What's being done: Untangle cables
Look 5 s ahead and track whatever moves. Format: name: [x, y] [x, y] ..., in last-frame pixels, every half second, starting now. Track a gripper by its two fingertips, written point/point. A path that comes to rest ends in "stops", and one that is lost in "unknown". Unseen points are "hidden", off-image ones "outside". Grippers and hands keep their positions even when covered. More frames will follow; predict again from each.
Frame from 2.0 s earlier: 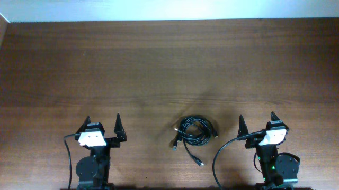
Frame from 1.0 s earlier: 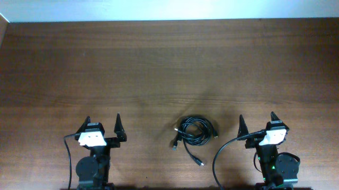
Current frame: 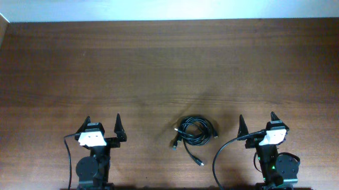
robot's left gripper: [91, 117]/[118, 114] [91, 117]/[118, 114] [93, 121]/[120, 119] [97, 121]/[125, 122] [98, 117]/[126, 119] [109, 107]/[135, 113] [131, 102]/[154, 114] [134, 103]/[157, 114] stops

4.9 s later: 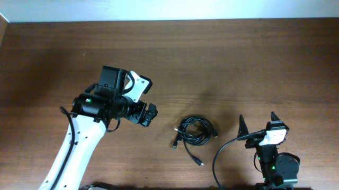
black cable bundle: [194, 133] [194, 133] [194, 133] [194, 133] [194, 133] [194, 133] [194, 133] [194, 133] [194, 135] [193, 130] [193, 109]
robot's left gripper: [134, 102]/[157, 114] [134, 103]/[157, 114] [134, 104]/[157, 115] [134, 104]/[157, 116] [134, 103]/[156, 115] [136, 104]/[157, 115] [135, 100]/[157, 111] [125, 98]/[149, 104] [125, 96]/[149, 102] [130, 99]/[153, 104] [158, 102]/[172, 109]
robot's right gripper: [241, 115]/[270, 113] [241, 115]/[270, 113] [243, 115]/[271, 113] [241, 114]/[268, 112] [235, 117]/[261, 109] [215, 105]/[234, 105] [215, 104]/[233, 104] [199, 121]/[217, 118] [198, 132]/[210, 125] [199, 125]/[199, 125] [204, 93]/[204, 93]

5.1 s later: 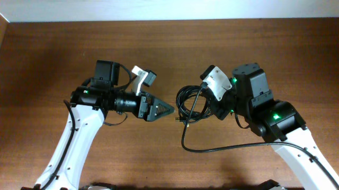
black cable bundle: [193, 105] [188, 108] [188, 107] [180, 110] [179, 97] [184, 79] [184, 83] [180, 81] [176, 79] [178, 82] [182, 86]
robot's left gripper: [162, 102]/[174, 110] [173, 103]/[179, 109] [175, 104]/[179, 109] [176, 105]/[177, 106] [173, 93]/[173, 93] [177, 75]/[177, 76] [180, 78]/[180, 79] [175, 80]/[175, 81] [165, 79]/[166, 80] [172, 77]/[172, 78] [172, 76]/[173, 77]
robot's right gripper: [204, 92]/[205, 92] [196, 94]/[196, 94] [197, 93]/[197, 93] [192, 99]/[201, 87] [180, 97]/[201, 90] [182, 79]/[195, 84] [181, 73]/[191, 78] [188, 76]/[188, 76] [203, 69]/[203, 69] [202, 70]/[207, 74] [199, 86]/[208, 84]

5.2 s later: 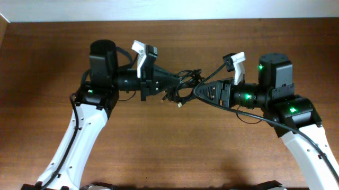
black cable bundle: [184, 87] [191, 94] [196, 100] [197, 101] [196, 105] [189, 101] [195, 101] [194, 100] [192, 102] [188, 103] [189, 104]
robot's left gripper: [179, 79]/[179, 80] [183, 86]/[183, 87] [189, 88]/[189, 90] [182, 88]/[183, 89] [174, 93]/[175, 94] [186, 87]/[186, 88] [189, 88]/[190, 89] [190, 85]/[190, 86] [190, 85]/[190, 85] [188, 81]/[189, 81] [175, 80]/[176, 80]
robot's right gripper: [197, 89]/[205, 87] [201, 92]/[213, 79] [202, 96]/[203, 94] [206, 95]/[206, 95] [210, 95]/[212, 92] [210, 109]/[223, 97] [212, 103]/[215, 100] [209, 106]/[215, 99] [205, 106]/[209, 101] [205, 105]/[205, 105] [217, 107]/[217, 107]

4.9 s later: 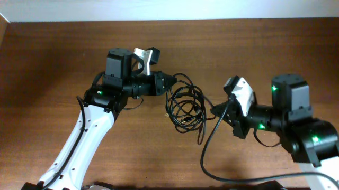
black cable bundle: [187, 106] [192, 100] [192, 98] [192, 102] [192, 106] [191, 108] [186, 105] [181, 101] [180, 96] [184, 94] [187, 95]
robot's left gripper: [175, 80]/[176, 80] [190, 78]/[190, 79] [190, 80]/[190, 80] [194, 81]/[194, 82] [198, 83]/[198, 84] [182, 80]/[183, 80] [169, 78]/[170, 78] [176, 76]/[176, 76] [181, 74]/[181, 75] [182, 68]/[183, 69] [192, 73]/[192, 74]
robot's right gripper: [212, 109]/[212, 109] [219, 108]/[236, 98] [205, 114]/[215, 101] [202, 106]/[208, 98] [205, 102]/[205, 102] [205, 113]/[205, 112] [210, 115]/[210, 115] [227, 102]/[230, 100] [216, 108]/[226, 101] [202, 110]/[207, 101] [201, 102]/[202, 102]

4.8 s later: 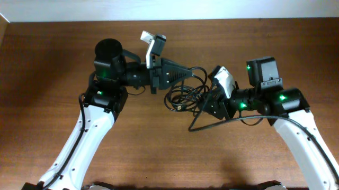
black cable bundle: [187, 94] [186, 96] [177, 90] [173, 91] [179, 101] [189, 109] [189, 106] [187, 100] [184, 94] [193, 100] [195, 98]
robot's left gripper: [191, 73]/[191, 74] [190, 71]/[191, 71] [165, 69]/[165, 69] [174, 69]/[174, 70] [180, 76]/[180, 77] [192, 83]/[191, 84] [166, 86]/[176, 94] [177, 95]/[177, 95] [170, 90]/[170, 90] [180, 95]/[180, 95] [173, 97]/[174, 98]
robot's right gripper: [199, 106]/[205, 98] [202, 107]/[202, 107] [213, 114]/[213, 114] [210, 117]/[224, 104] [203, 109]/[215, 93] [199, 104]/[199, 104] [197, 90]/[197, 90] [197, 89]/[197, 89] [204, 101]/[218, 92] [206, 96]/[211, 93] [215, 92]/[215, 92]

